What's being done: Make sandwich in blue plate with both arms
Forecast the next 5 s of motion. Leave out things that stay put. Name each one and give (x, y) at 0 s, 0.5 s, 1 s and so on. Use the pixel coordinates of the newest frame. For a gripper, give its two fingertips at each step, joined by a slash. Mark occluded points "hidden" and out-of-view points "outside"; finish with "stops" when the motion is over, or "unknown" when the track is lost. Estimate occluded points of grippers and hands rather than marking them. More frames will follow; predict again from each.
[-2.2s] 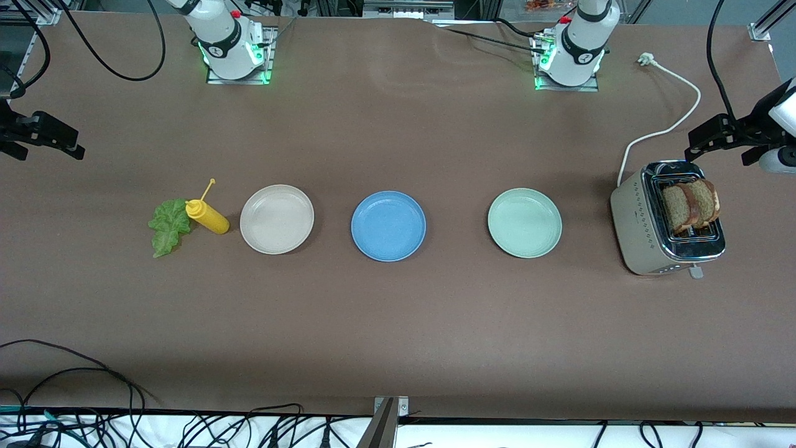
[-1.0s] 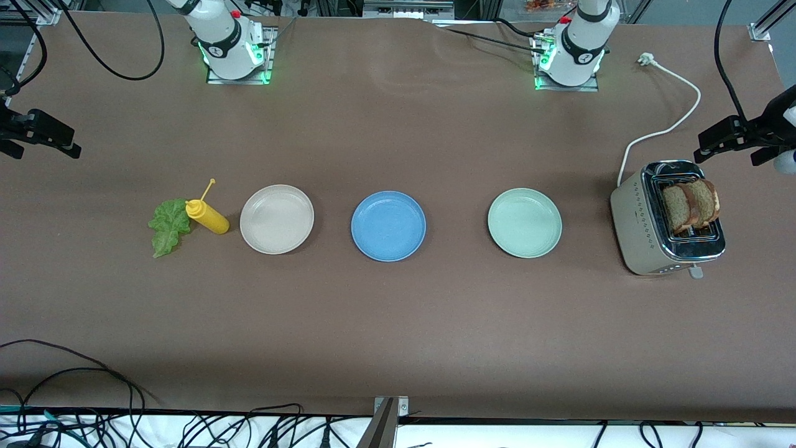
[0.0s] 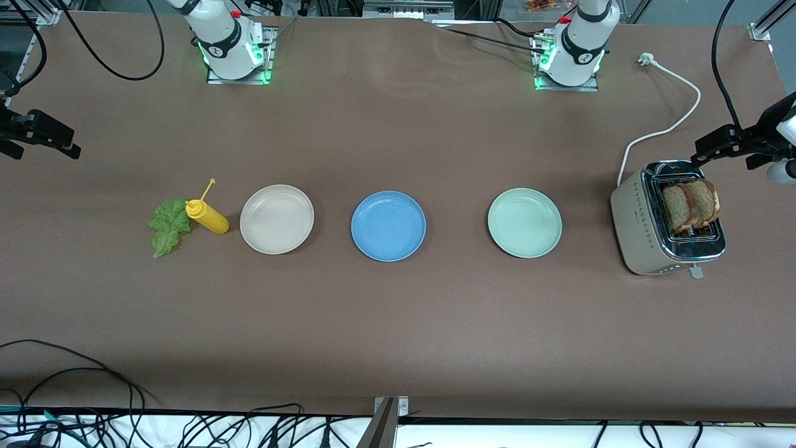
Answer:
bread slice: (674, 209) (674, 209) (674, 209) (674, 209) (674, 209) (674, 209) (674, 209) (674, 209) (675, 209) (684, 213) (701, 219)
robot's left gripper: (694, 162)/(746, 164) (689, 168)/(739, 170) (689, 173)/(735, 173) (692, 176)/(738, 176) (692, 176)/(739, 176) (694, 183)/(738, 180) (679, 197)/(719, 194) (669, 203)/(706, 200) (674, 203)/(692, 201) (688, 206)/(694, 205) (740, 200)/(744, 200)

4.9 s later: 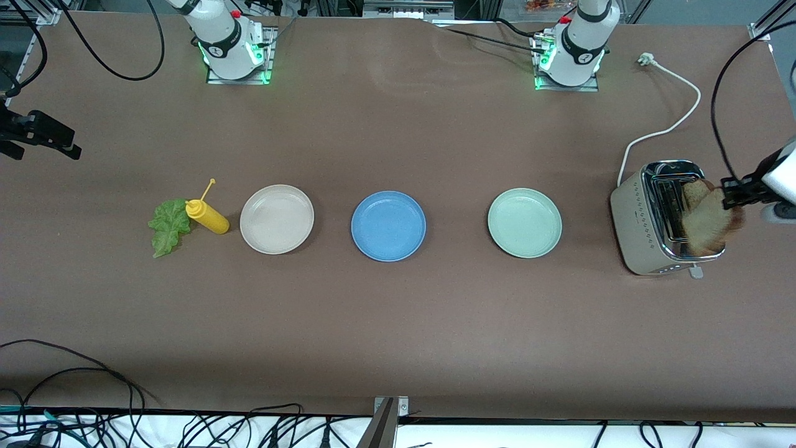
bread slice: (711, 221) (672, 212) (603, 205) (510, 200) (447, 201) (405, 207) (386, 212) (382, 217) (382, 222) (389, 226) (392, 227)
robot's left gripper: (726, 205)/(731, 205) (722, 189)/(727, 190) (608, 180)/(612, 181) (522, 172)/(526, 173) (453, 176)/(456, 177) (412, 196)/(415, 196) (392, 203)/(395, 204) (389, 211)/(392, 212) (385, 209)/(391, 210) (383, 215)/(408, 219) (410, 208)/(444, 213)
robot's right gripper: (23, 154)/(76, 155) (23, 155)/(76, 155) (23, 155)/(76, 155) (24, 159)/(77, 159) (29, 163)/(81, 163) (40, 172)/(91, 171) (40, 172)/(91, 171) (40, 172)/(92, 171) (43, 173)/(94, 171) (51, 169)/(101, 167) (45, 171)/(93, 170)

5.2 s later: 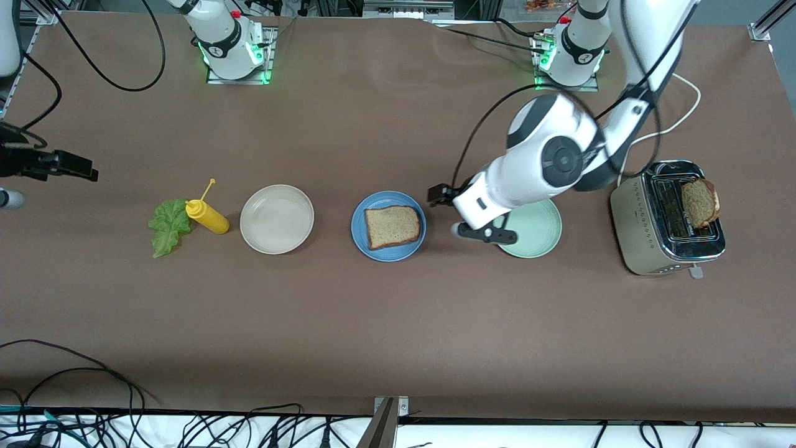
green lettuce leaf: (169, 225) (169, 225) (169, 225) (166, 224) (152, 219) (137, 214) (114, 196) (126, 179) (185, 182) (256, 194) (327, 206)
robot's left gripper: (432, 201)/(468, 208) (522, 188)/(564, 199) (611, 161)/(659, 167) (640, 127)/(691, 133) (650, 126)/(702, 131) (650, 127)/(702, 132) (658, 129)/(712, 134) (652, 140)/(705, 145) stops
robot's right gripper: (47, 175)/(93, 176) (90, 211)/(129, 212) (119, 222)/(151, 222) (141, 222)/(168, 224) (154, 223)/(164, 224) (142, 220)/(143, 220) (107, 196)/(108, 196) (114, 180)/(116, 180) (167, 175)/(168, 175) (239, 190)/(240, 190) (320, 213)/(322, 214)

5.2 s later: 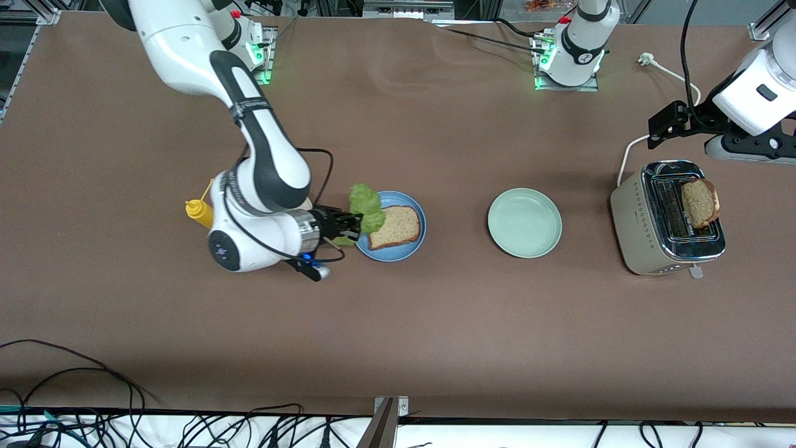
green lettuce leaf: (362, 212) (385, 208) stops
robot's left gripper: (651, 143)/(703, 148) (651, 143)/(703, 148) (651, 143)/(704, 148) (651, 143)/(704, 148) (652, 143)/(704, 148) (657, 143)/(711, 148) (679, 145)/(733, 147) (691, 147)/(744, 150) (717, 175)/(764, 177) (704, 191)/(740, 194) (692, 205)/(718, 207)
robot's right gripper: (356, 216)/(357, 217) (386, 215)/(387, 216) (379, 211)/(391, 219) (335, 228)/(364, 243) (278, 242)/(316, 248) (218, 224)/(260, 218) (192, 188)/(233, 180) (141, 195)/(175, 175) (139, 209)/(161, 180) (165, 224)/(174, 191) (193, 224)/(196, 191)

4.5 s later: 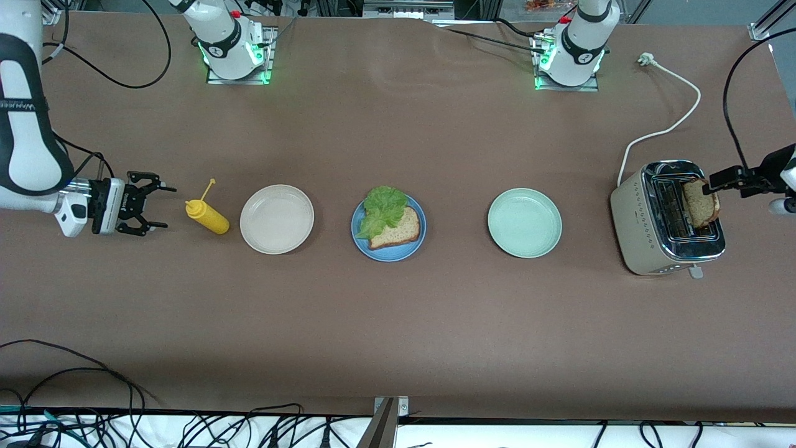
yellow mustard bottle: (208, 217) (208, 217) (208, 217) (208, 217) (209, 218) (209, 216) (224, 226) (245, 240) (274, 236) (306, 225) (320, 220)
robot's left gripper: (705, 191)/(740, 194) (692, 205)/(718, 207) (694, 206)/(719, 207) (698, 207)/(719, 208) (703, 208)/(720, 209) (721, 200)/(761, 204) (720, 196)/(763, 202) (718, 194)/(762, 201) (714, 191)/(763, 200) (711, 189)/(760, 197) (707, 189)/(756, 197)
robot's right gripper: (165, 224)/(173, 191) (193, 224)/(195, 191) (205, 231)/(206, 199) (212, 232)/(213, 205) (218, 226)/(218, 215) (215, 219)/(214, 213) (213, 220)/(212, 216) (227, 236)/(227, 234) (263, 238)/(263, 235) (305, 230)/(305, 228) (323, 229)/(323, 226)

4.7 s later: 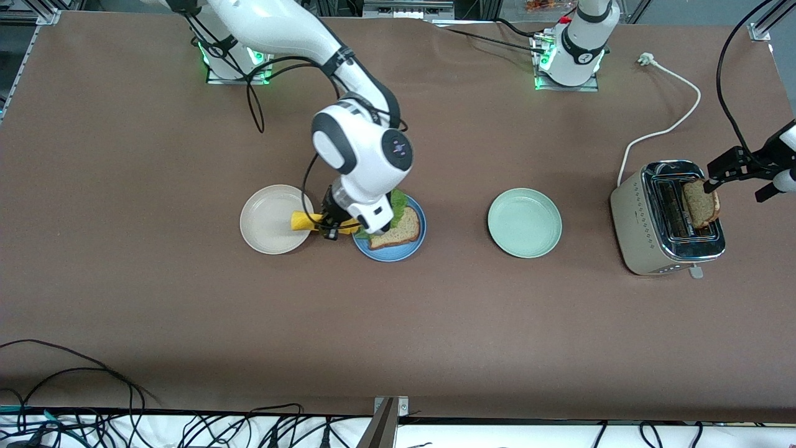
yellow mustard bottle: (318, 221) (320, 218) (322, 215) (312, 213) (293, 216) (279, 234) (242, 246) (202, 235) (184, 234) (188, 233) (201, 227)
robot's left gripper: (708, 189)/(756, 197) (711, 185)/(761, 194) (706, 182)/(757, 190) (695, 180)/(746, 187) (700, 179)/(749, 184) (694, 191)/(737, 192) (694, 199)/(733, 198) (691, 199)/(728, 197) (688, 200)/(717, 198) (701, 202)/(706, 202) (723, 201)/(727, 201)
robot's right gripper: (315, 229)/(316, 226) (329, 226)/(328, 224) (327, 224)/(327, 222) (314, 217)/(315, 215) (291, 219)/(292, 217) (267, 227)/(268, 225) (236, 240)/(237, 238) (208, 232)/(208, 230) (188, 235)/(187, 232) (194, 238)/(194, 236) (212, 226)/(212, 224)

